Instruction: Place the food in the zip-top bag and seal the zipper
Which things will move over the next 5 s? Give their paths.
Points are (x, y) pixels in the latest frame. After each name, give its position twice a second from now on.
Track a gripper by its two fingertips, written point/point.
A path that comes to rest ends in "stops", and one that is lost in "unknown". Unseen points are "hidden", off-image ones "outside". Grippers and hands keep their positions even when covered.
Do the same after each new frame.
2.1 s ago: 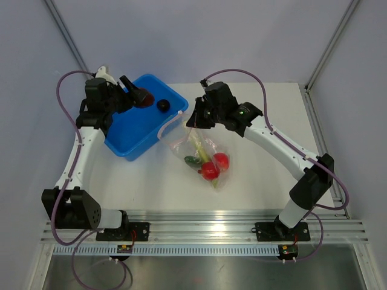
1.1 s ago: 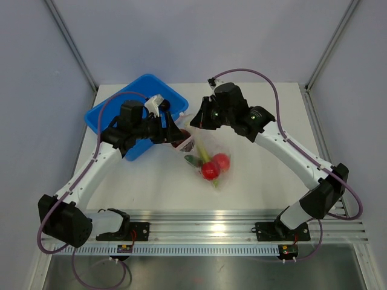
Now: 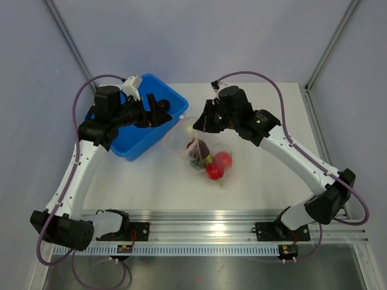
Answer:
clear zip-top bag: (200, 150) (201, 152) (203, 152) (203, 152) (203, 153) (204, 153) (205, 154) (204, 153) (195, 150) (185, 147) (191, 151)
dark red apple: (198, 150) (199, 150) (201, 150) (196, 152) (196, 152) (196, 153) (198, 154) (197, 153) (189, 150) (178, 145) (180, 148)
small dark plum: (163, 105) (163, 105) (163, 105) (164, 106) (162, 104) (158, 100) (157, 106) (175, 132) (180, 135) (182, 132) (199, 145)
red tomato: (223, 160) (225, 161) (227, 162) (228, 163) (229, 163) (230, 163) (231, 164) (229, 163) (217, 162) (202, 164) (209, 167)
red pomegranate: (215, 170) (217, 171) (218, 172) (219, 172) (219, 173) (219, 173) (221, 174) (220, 173) (208, 172) (191, 172) (196, 175)
green cucumber: (200, 164) (201, 165) (203, 165) (203, 165) (203, 165) (203, 166) (204, 167) (203, 166) (194, 163) (180, 159) (184, 162)
pale green celery stalk: (205, 153) (207, 154) (208, 155) (209, 155) (209, 155) (210, 155) (211, 156) (210, 155) (200, 153) (187, 151) (193, 152)
robot's left gripper: (157, 117)/(172, 117) (142, 93)/(161, 88) (149, 107)/(164, 100) (155, 110)/(169, 104) (161, 109)/(170, 105) (148, 88)/(159, 85) (150, 99)/(163, 98) (173, 131)/(183, 131) (179, 132)/(189, 132) (182, 131)/(191, 130) (181, 135)/(195, 133)
robot's right gripper: (195, 126)/(195, 126) (201, 129)/(201, 129) (199, 127)/(199, 127) (195, 128)/(195, 128) (195, 128)/(195, 128) (195, 130)/(195, 130) (194, 129)/(194, 129) (196, 128)/(196, 128) (192, 127)/(192, 127) (186, 123)/(186, 123) (185, 124)/(185, 124)

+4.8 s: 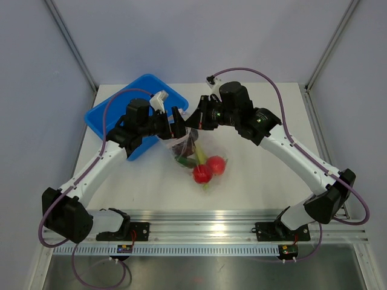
clear zip-top bag: (194, 151) (188, 151) (186, 151) (187, 151) (185, 146) (181, 136) (190, 145) (194, 143) (190, 146) (188, 149) (188, 150)
dark red apple: (183, 147) (178, 148) (178, 149) (178, 150) (179, 148) (183, 145) (195, 153) (199, 149) (196, 150) (193, 152) (193, 154)
small dark plum: (192, 135) (203, 150) (200, 147) (200, 148) (192, 148) (165, 150) hidden hidden hidden hidden hidden
red tomato: (216, 166) (205, 167) (205, 163) (205, 164) (199, 164) (182, 166) (196, 174) (204, 169) (205, 170) (204, 172) (204, 173)
red pomegranate: (202, 174) (194, 175) (197, 173) (197, 174) (191, 172) (177, 168) (192, 176) (200, 171) (201, 172) stops
green cucumber: (188, 162) (182, 162) (184, 161) (184, 161) (182, 159) (177, 154) (191, 161) (199, 156) (198, 160) (195, 164) (195, 166)
pale green celery stalk: (197, 152) (190, 152) (190, 152) (189, 152) (186, 148) (175, 137) (185, 148) (186, 154) (183, 154) (181, 154) (180, 154)
robot's left gripper: (181, 133)/(195, 131) (179, 135)/(193, 134) (174, 127)/(179, 128) (149, 126)/(169, 125) (162, 135)/(162, 135) (173, 120)/(173, 120) (178, 126)/(178, 126) (185, 131)/(187, 131) (156, 104)/(170, 107) (156, 118)/(164, 129) (168, 119)/(170, 131)
robot's right gripper: (185, 124)/(185, 124) (185, 124)/(185, 124) (186, 126)/(186, 126) (186, 126)/(186, 126) (188, 125)/(188, 125) (200, 119)/(200, 119) (206, 126)/(206, 126) (209, 116)/(209, 116) (199, 120)/(199, 120) (195, 126)/(195, 126) (195, 128)/(195, 128)

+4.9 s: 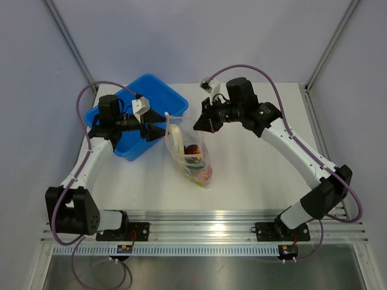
clear zip-top bag: (188, 150) (188, 152) (189, 151) (186, 141) (186, 142) (187, 146) (187, 148) (187, 148) (186, 152) (182, 156) (182, 159)
dark red apple: (193, 153) (192, 154) (193, 154) (186, 144) (183, 144) (184, 147) (184, 149) (184, 149) (184, 151) (174, 156) (174, 157)
small dark plum: hidden hidden hidden (163, 143) (160, 145) (161, 148) (160, 149) (160, 149) (160, 149) (152, 149) (152, 149)
red tomato: (204, 173) (204, 174) (205, 173) (198, 156) (196, 153) (196, 157) (197, 159) (197, 159) (194, 164) hidden hidden
green cucumber: (195, 166) (195, 167) (196, 166) (197, 156) (197, 155) (197, 159) (197, 161) (197, 162) (195, 167) (187, 172) (185, 175)
pale green celery stalk: (180, 154) (180, 155) (181, 156) (173, 147) (171, 148) (171, 152) (171, 153) (171, 153) (170, 155) (163, 157) (163, 159)
robot's left gripper: (167, 120)/(170, 131) (170, 120)/(170, 132) (173, 129)/(173, 130) (170, 121)/(170, 121) (170, 125)/(170, 125) (170, 127)/(170, 127) (170, 128)/(170, 128) (170, 128)/(170, 128) (172, 129)/(172, 129) (172, 129)/(172, 129) (168, 120)/(169, 130)
robot's right gripper: (195, 127)/(195, 127) (194, 129)/(194, 129) (194, 129)/(194, 129) (189, 117)/(194, 111) (181, 130)/(184, 124) (173, 123)/(175, 113) (164, 126)/(165, 115) (163, 121)/(163, 121) (174, 127)/(174, 127) (181, 131)/(181, 131) (181, 134)/(181, 134)

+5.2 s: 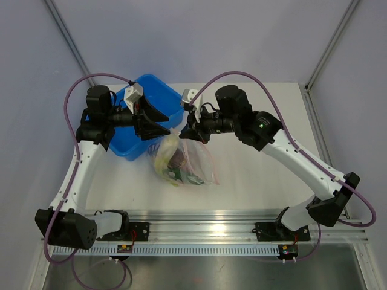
clear zip-top bag: (182, 160) (182, 160) (182, 160) (183, 159) (184, 160) (186, 161) (191, 165) (200, 172) (200, 166) (207, 163) (205, 171)
dark red apple: (175, 158) (177, 158) (176, 159) (176, 160) (178, 160) (179, 161) (187, 164) (198, 170) (198, 169) (207, 166) (202, 172)
small dark plum: (154, 149) (155, 150) (154, 152) (151, 159) (153, 158) (156, 157) (167, 156) (187, 151) hidden hidden hidden
red tomato: hidden hidden hidden hidden hidden hidden hidden (190, 188) (205, 190) (217, 186) (216, 188)
green cucumber: (186, 176) (185, 177) (186, 177) (189, 175) (190, 175) (191, 177) (194, 181) (199, 185) (204, 184) (213, 178) (214, 184)
pale green celery stalk: (163, 159) (164, 160) (163, 160) (165, 161) (166, 161) (168, 161) (176, 164) (189, 164) (183, 167) (191, 163) (186, 174)
robot's left gripper: (169, 119)/(171, 131) (174, 123)/(173, 131) (174, 130)/(174, 130) (173, 129)/(173, 129) (173, 128)/(173, 128) (172, 129)/(172, 129) (168, 124)/(168, 124) (170, 117)/(171, 122) (174, 115)/(176, 129) (171, 113)/(173, 131) (184, 116)/(183, 133)
robot's right gripper: (180, 134)/(180, 134) (179, 134)/(179, 134) (179, 133)/(179, 133) (177, 134)/(178, 130) (176, 132)/(176, 132) (189, 141)/(189, 141) (208, 159)/(208, 159) (216, 168)/(216, 168) (200, 148)/(200, 148) (204, 148)/(204, 148) (202, 150)/(202, 150)

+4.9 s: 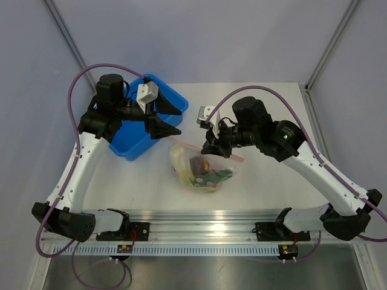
clear zip-top bag: (203, 166) (206, 174) (201, 174) (197, 180) (197, 180) (198, 179) (198, 177) (195, 170) (191, 163) (194, 155) (211, 118)
dark red apple: (200, 166) (203, 173) (197, 169) (192, 175) (193, 174) (194, 173) (195, 171) (196, 167) (193, 161) (196, 153) (212, 114)
red tomato: (213, 178) (217, 188) (214, 176) hidden hidden hidden hidden hidden (210, 172) (214, 165) (229, 123)
green cucumber: (213, 178) (214, 186) (210, 183) (206, 190) (206, 189) (206, 188) (206, 185) (205, 179) (201, 171) (203, 162) (220, 124)
pale green celery stalk: (184, 168) (188, 176) (184, 175) (181, 181) (181, 180) (181, 179) (181, 177) (180, 170) (178, 165) (181, 158) (199, 120)
robot's left gripper: (182, 114)/(181, 131) (185, 126)/(184, 143) (181, 132)/(181, 148) (177, 149)/(176, 166) (182, 155)/(181, 168) (184, 160)/(183, 167) (185, 159)/(185, 159) (183, 147)/(183, 147) (177, 141)/(177, 141) (182, 135)/(182, 135) (208, 86)/(208, 86)
robot's right gripper: (202, 149)/(202, 149) (201, 151)/(201, 151) (193, 163)/(193, 163) (191, 166)/(191, 166) (191, 165)/(191, 165) (191, 163)/(191, 163) (192, 161)/(192, 161) (200, 156)/(200, 156) (219, 158)/(219, 158) (226, 148)/(226, 148) (251, 96)/(251, 96)

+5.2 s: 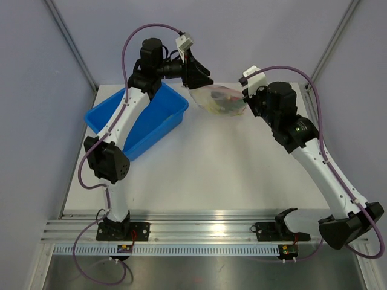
clear zip-top bag: (219, 100) (216, 119) (215, 126) (215, 126) (215, 126) (215, 126) (215, 126) (215, 126) (216, 125) (214, 127) (213, 129)
dark red apple: (220, 96) (219, 111) (219, 117) (219, 117) (219, 117) (219, 117) (219, 117) (219, 117) (219, 116) (218, 120) (216, 123)
small dark plum: hidden (213, 107) (213, 107) (213, 107) (213, 107) (213, 107) (213, 107) (213, 107) (213, 106) (212, 112) (211, 116)
red tomato: (236, 103) (237, 114) (238, 118) (238, 118) (238, 118) (238, 118) (238, 118) (238, 118) (238, 117) (235, 122) (233, 125)
red pomegranate: hidden (231, 103) (231, 103) (231, 103) (231, 103) (231, 103) (231, 103) (231, 103) (231, 103) (228, 109) (226, 114)
green cucumber: (227, 105) (227, 127) (227, 134) (227, 134) (227, 134) (227, 134) (227, 134) (227, 134) (227, 134) hidden hidden
pale green celery stalk: (207, 101) (210, 115) (211, 120) (211, 120) (211, 120) (211, 120) (211, 120) (211, 120) (211, 119) (208, 125) (205, 130)
robot's left gripper: (210, 73)/(213, 81) (188, 90)/(197, 102) (156, 116)/(174, 126) (152, 126)/(171, 133) (155, 127)/(174, 133) (161, 131)/(179, 137) (160, 135)/(179, 139) (150, 134)/(171, 136) (149, 135)/(170, 137) (152, 135)/(172, 139) (165, 127)/(180, 144)
robot's right gripper: (249, 97)/(254, 94) (242, 127)/(263, 117) (244, 134)/(266, 132) (245, 139)/(267, 138) (242, 140)/(264, 139) (237, 143)/(258, 140) (223, 156)/(236, 150) (218, 161)/(227, 153) (220, 154)/(220, 154) (216, 148)/(216, 148) (212, 150)/(212, 150)

